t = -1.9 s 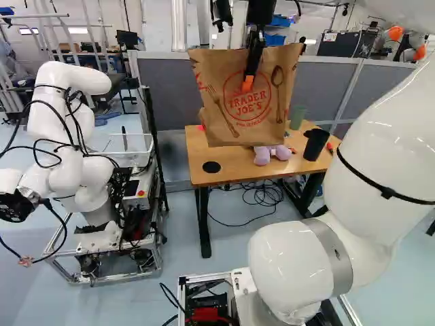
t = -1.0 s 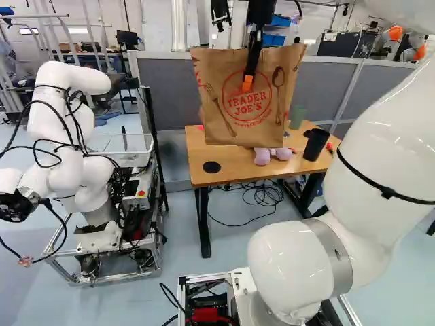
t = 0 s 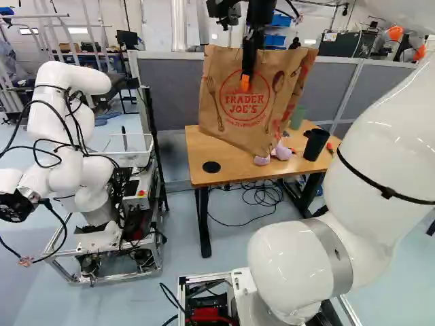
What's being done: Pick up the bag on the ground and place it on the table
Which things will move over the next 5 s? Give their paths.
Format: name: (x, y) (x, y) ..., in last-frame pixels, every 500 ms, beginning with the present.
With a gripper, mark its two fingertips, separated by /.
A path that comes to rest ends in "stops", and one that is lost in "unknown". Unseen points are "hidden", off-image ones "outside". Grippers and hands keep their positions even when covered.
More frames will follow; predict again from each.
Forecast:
brown Trader Joe's paper bag: (253, 98) (253, 100) (252, 102) (251, 103) (247, 103) (242, 104) (235, 108) (228, 113) (223, 118) (220, 125) (221, 131)
robot's right gripper: (244, 89)/(245, 89) (245, 89)/(245, 89) (245, 89)/(246, 89) (245, 90)/(246, 90) (245, 89)/(246, 89) (238, 87)/(239, 87) (232, 93)/(233, 93) (226, 100)/(227, 100) (220, 105)/(221, 105) (217, 112)/(218, 112) (217, 120)/(218, 120)

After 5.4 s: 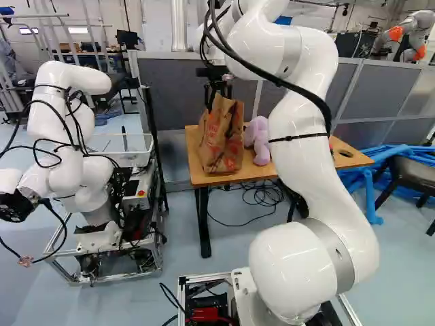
brown Trader Joe's paper bag: (222, 135) (223, 135) (222, 137) (222, 137) (222, 137) (222, 137) (222, 137) (220, 134) (218, 127) (217, 123) (216, 119)
robot's right gripper: (213, 120)/(222, 120) (204, 117)/(230, 116) (204, 110)/(231, 109) (204, 102)/(232, 101) (204, 93)/(233, 93) (204, 84)/(234, 84) stops

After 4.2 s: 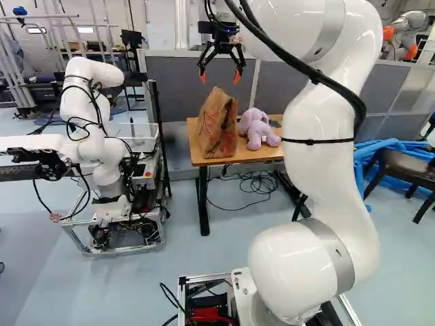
robot's right gripper: (205, 84)/(234, 84) (205, 84)/(234, 84) (205, 84)/(234, 84) (205, 85)/(234, 85) (205, 87)/(234, 87) (206, 92)/(233, 92) (207, 98)/(234, 98) (209, 106)/(235, 106) (212, 115)/(238, 115) (216, 124)/(242, 124) (219, 132)/(246, 132)

